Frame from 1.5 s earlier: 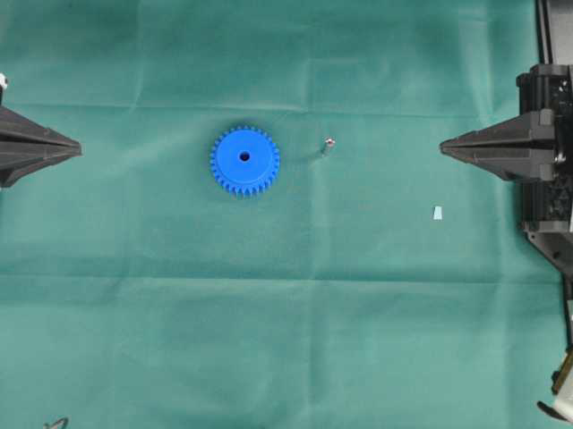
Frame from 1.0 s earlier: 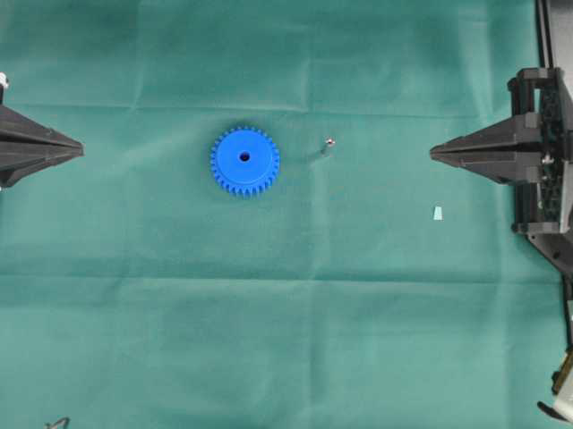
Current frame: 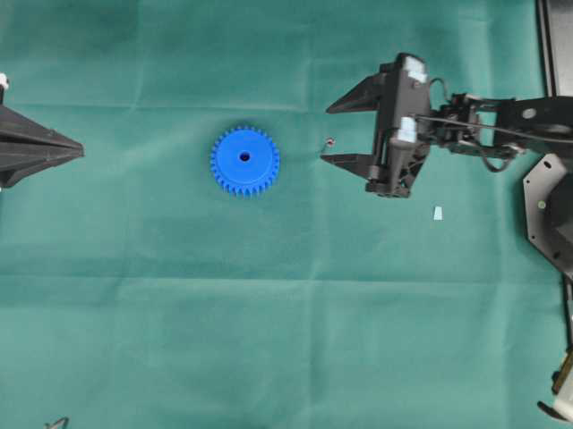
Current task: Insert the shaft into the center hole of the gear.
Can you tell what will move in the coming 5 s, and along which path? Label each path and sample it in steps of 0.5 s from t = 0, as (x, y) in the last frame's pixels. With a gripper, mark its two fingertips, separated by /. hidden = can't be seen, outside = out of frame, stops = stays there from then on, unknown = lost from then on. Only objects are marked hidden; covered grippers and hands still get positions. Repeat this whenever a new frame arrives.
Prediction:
small metal shaft: (328, 147) (328, 147) (328, 147) (330, 144) (333, 134) (306, 132) (258, 135) (244, 144) (244, 144) (238, 137) (235, 144)
robot's right gripper: (322, 160)/(331, 108) (317, 166)/(329, 120) (325, 152)/(328, 138) (328, 149)/(330, 141) (340, 134)/(342, 124) (308, 133)/(310, 123) (246, 134)/(247, 124) (243, 148)/(245, 138) (240, 144)/(242, 135) (231, 139)/(233, 130) (230, 146)/(232, 137)

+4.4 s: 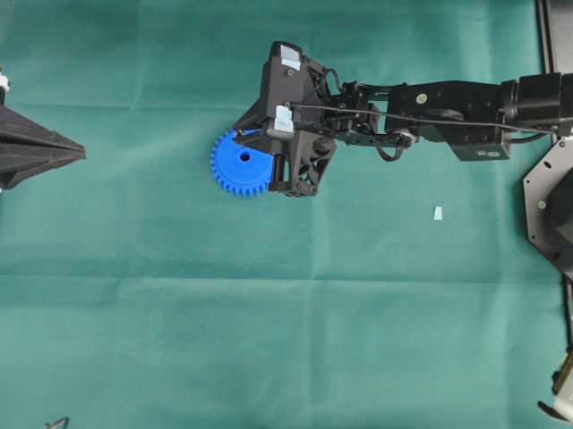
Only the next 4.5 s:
small metal shaft: (239, 136) (235, 143) (237, 147) (240, 150) (242, 153) stops
robot's right gripper: (233, 139)/(235, 129) (230, 146)/(232, 137) (228, 139)/(230, 129) (233, 150)/(235, 140) (236, 155)/(238, 146) (235, 159)/(238, 151) (233, 173)/(241, 138) (230, 168)/(241, 115) (284, 162)/(293, 104) (359, 165)/(366, 106)

